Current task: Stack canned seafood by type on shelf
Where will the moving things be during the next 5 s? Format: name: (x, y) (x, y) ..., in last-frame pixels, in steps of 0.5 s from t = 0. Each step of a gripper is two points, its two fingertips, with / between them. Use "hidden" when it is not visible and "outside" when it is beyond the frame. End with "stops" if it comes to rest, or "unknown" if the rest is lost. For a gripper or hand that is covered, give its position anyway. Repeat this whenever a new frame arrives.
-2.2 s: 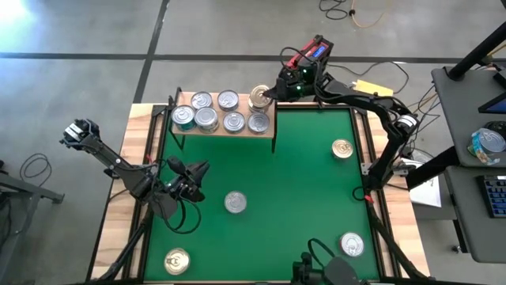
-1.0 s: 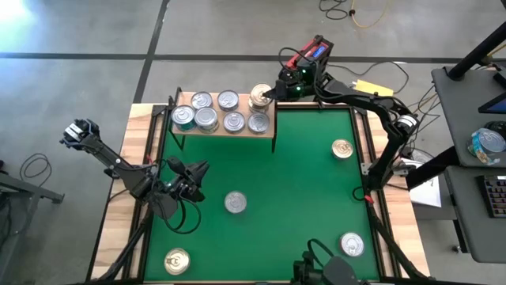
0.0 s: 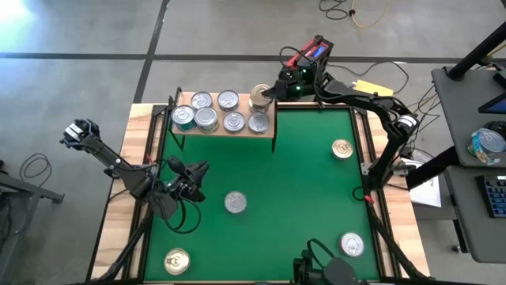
robot's right gripper: (261, 94)/(266, 95) (260, 93)/(267, 96) (260, 93)/(267, 96) (260, 93)/(267, 96) (260, 92)/(267, 97) (260, 88)/(266, 95) (260, 87)/(267, 93) (260, 87)/(268, 92) (259, 89)/(268, 93) (260, 88)/(270, 90) (277, 102)/(292, 91)

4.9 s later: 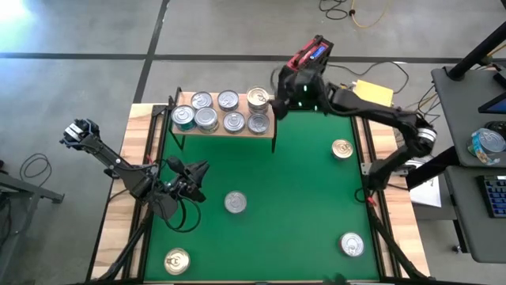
robot's left gripper: (207, 161)/(209, 164) (208, 162)/(210, 165) (209, 162)/(211, 166) (209, 163)/(211, 166) (223, 188)/(224, 193) (231, 208)/(231, 213) (232, 212)/(232, 216) (206, 207)/(206, 211) (203, 202)/(203, 207) stops
robot's right gripper: (267, 100)/(279, 90) (285, 138)/(300, 124) (286, 158)/(299, 143) (275, 161)/(289, 148) (274, 182)/(286, 169) (270, 208)/(279, 192) (286, 239)/(290, 225) (335, 237)/(338, 233) (351, 240)/(351, 240) (349, 243)/(349, 243) (333, 238)/(333, 238)

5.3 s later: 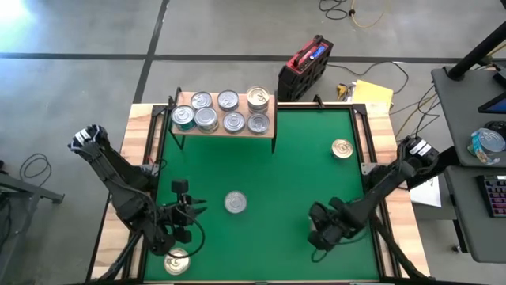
red-labelled silver can: (320, 224) (306, 209) (291, 195) (291, 200) (291, 203) (291, 203) (291, 203) stops
robot's left gripper: (206, 202)/(207, 207) (208, 204)/(208, 209) (219, 208)/(220, 213) (246, 207)/(247, 212) (261, 213)/(261, 218) (276, 216)/(276, 220) (286, 212)/(286, 216) (287, 206)/(287, 210) (285, 201)/(285, 205) (281, 205)/(281, 209) (280, 206)/(280, 210)
robot's right gripper: (318, 224)/(318, 224) (291, 204)/(292, 204) (279, 189)/(279, 189) (282, 187)/(282, 187) (293, 200)/(293, 200) (307, 200)/(307, 200) (310, 198)/(310, 198) (308, 194)/(308, 194) (310, 194)/(310, 193) (304, 206)/(304, 206) (303, 207)/(306, 201)

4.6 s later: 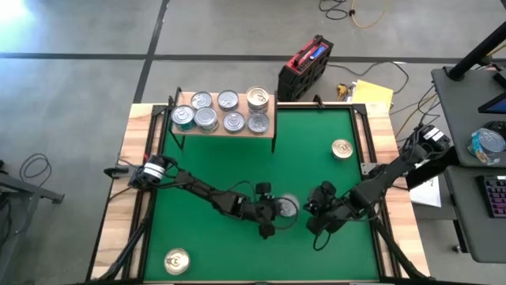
red-labelled silver can: (287, 206) (288, 206) (288, 207) (288, 207) (288, 208) (285, 201) (269, 176) (263, 168) (255, 173) (252, 171) (250, 170)
robot's left gripper: (280, 206)/(280, 209) (280, 206)/(280, 210) (280, 207)/(280, 211) (280, 208)/(281, 212) (281, 210)/(281, 214) (276, 210)/(275, 215) (240, 179)/(240, 184) (223, 156)/(224, 162) (238, 165)/(241, 181) (241, 159)/(243, 176) (244, 166)/(243, 174)
robot's right gripper: (304, 208)/(304, 207) (302, 207)/(305, 199) (297, 204)/(302, 196) (291, 212)/(296, 204) (290, 208)/(293, 205) (289, 205)/(290, 200) (273, 179)/(274, 173) (267, 170)/(268, 163) (260, 175)/(260, 167) (256, 172)/(257, 165) (253, 173)/(255, 165)

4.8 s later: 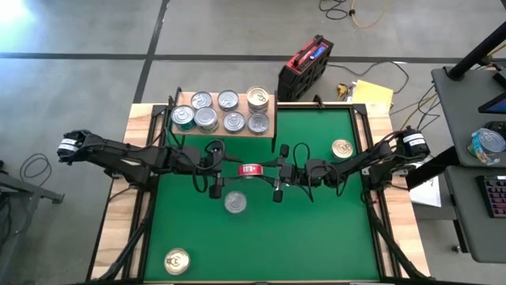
red-labelled silver can: (251, 171) (250, 169) (243, 148) (222, 122) (211, 101) (210, 90) (208, 83) (205, 79) (203, 84) (200, 88) (198, 89)
robot's left gripper: (244, 163)/(243, 177) (243, 165)/(243, 173) (236, 147)/(237, 155) (209, 115)/(211, 121) (203, 95)/(205, 100) (202, 88)/(204, 92) (203, 76)/(205, 79) (192, 76)/(195, 77) (195, 85)/(198, 85) (193, 87)/(196, 85) (190, 88)/(194, 86)
robot's right gripper: (254, 173)/(255, 165) (253, 173)/(254, 165) (254, 168)/(259, 151) (257, 164)/(262, 149) (257, 165)/(261, 151) (273, 134)/(279, 123) (288, 96)/(293, 90) (297, 72)/(301, 70) (299, 71)/(302, 69) (294, 82)/(297, 80) (293, 83)/(295, 81)

